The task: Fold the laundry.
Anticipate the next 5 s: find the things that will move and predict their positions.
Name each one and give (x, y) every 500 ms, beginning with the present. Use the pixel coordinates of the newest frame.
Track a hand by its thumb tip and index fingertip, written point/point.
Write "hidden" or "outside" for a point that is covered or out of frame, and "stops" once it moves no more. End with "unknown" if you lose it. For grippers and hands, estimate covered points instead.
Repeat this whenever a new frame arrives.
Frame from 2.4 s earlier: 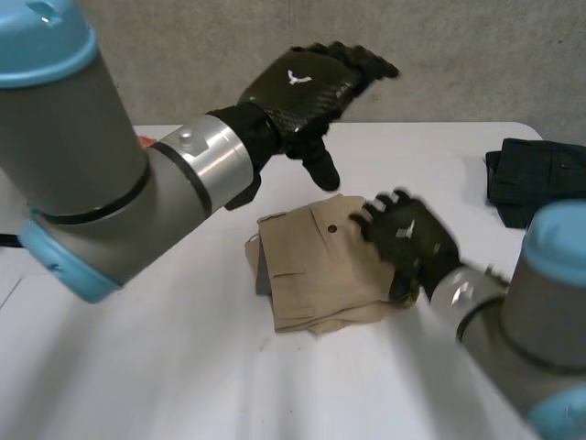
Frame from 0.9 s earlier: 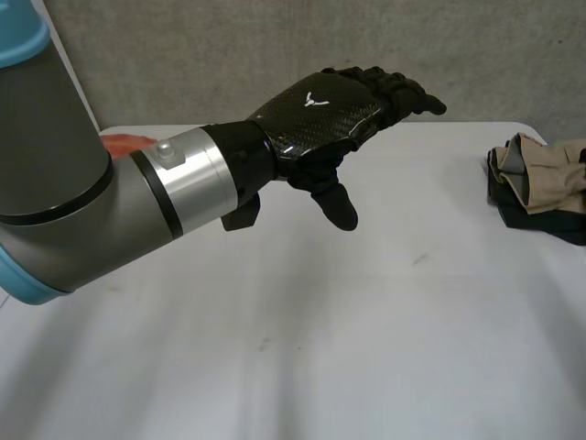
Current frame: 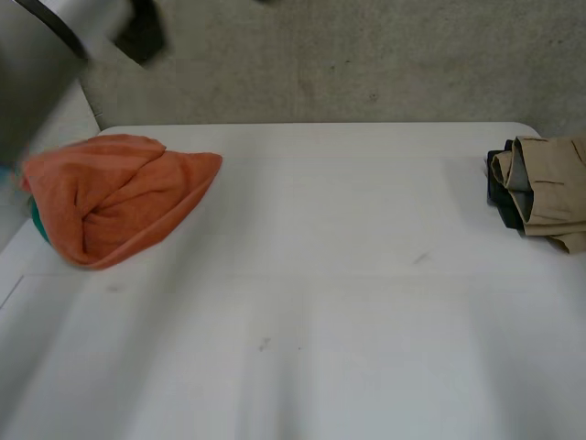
orange towel: (117, 195) (118, 195) (135, 159) (281, 240) (320, 266) (318, 265) (315, 262) (312, 259) (317, 272) (277, 225) (220, 186)
left robot hand: outside (110, 186)/(115, 140) (118, 99)/(124, 64) (335, 266)/(373, 196) (229, 231)/(255, 151) (187, 200)/(203, 136) (184, 187)/(195, 144) (181, 175)/(187, 152) (192, 102)/(196, 81) outside outside
right robot hand: outside (440, 258)/(397, 180) (442, 264)/(400, 186) (497, 243)/(468, 160) (459, 288)/(416, 203) (436, 318)/(389, 243) (424, 339)/(376, 278) (412, 361)/(362, 312) (411, 286)/(356, 205) (389, 231)/(365, 191) (431, 134)/(416, 54)

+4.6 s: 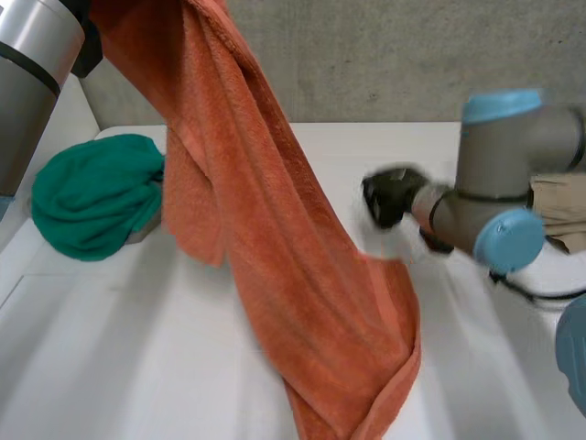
orange towel: (266, 212) (209, 180) (229, 147) (280, 110) (312, 127) (338, 142) (342, 152) (346, 162) (323, 159) (331, 126) (362, 73)
left robot hand: outside outside outside outside outside outside outside (284, 204)/(293, 148) (190, 134)/(196, 92) (159, 96)/(165, 62) (171, 78)/(179, 50)
right robot hand: (384, 223)/(368, 194) (442, 112)/(428, 19) (313, 246)/(304, 199) (425, 104)/(418, 84) outside outside outside outside (542, 75)/(530, 52) (532, 60)/(524, 37) (516, 35)/(513, 11)

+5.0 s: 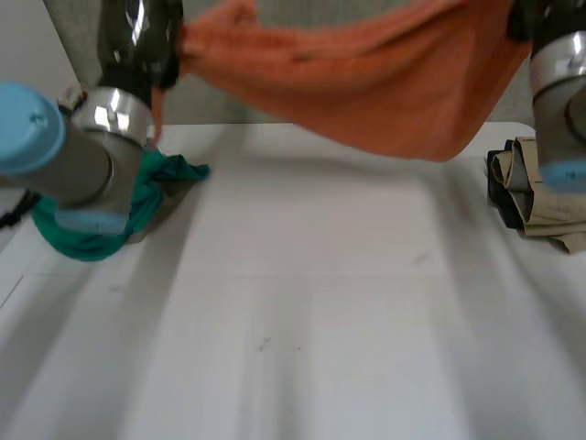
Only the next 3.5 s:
orange towel: (362, 73) (315, 204) (305, 232) (311, 248) (337, 165) (339, 77) (326, 246) (337, 288)
left robot hand: (171, 78)/(179, 50) (170, 224)/(175, 192) (129, 271)/(138, 243) (66, 229)/(75, 200) (128, 112)/(141, 84) (103, 87)/(106, 64) (127, 301)/(151, 258) (131, 286)/(162, 243)
right robot hand: (516, 35)/(513, 11) (494, 214)/(480, 187) (499, 252)/(481, 225) (575, 198)/(584, 185) (565, 77)/(556, 48) (547, 76)/(542, 48) (554, 275)/(525, 240) (547, 280)/(516, 245)

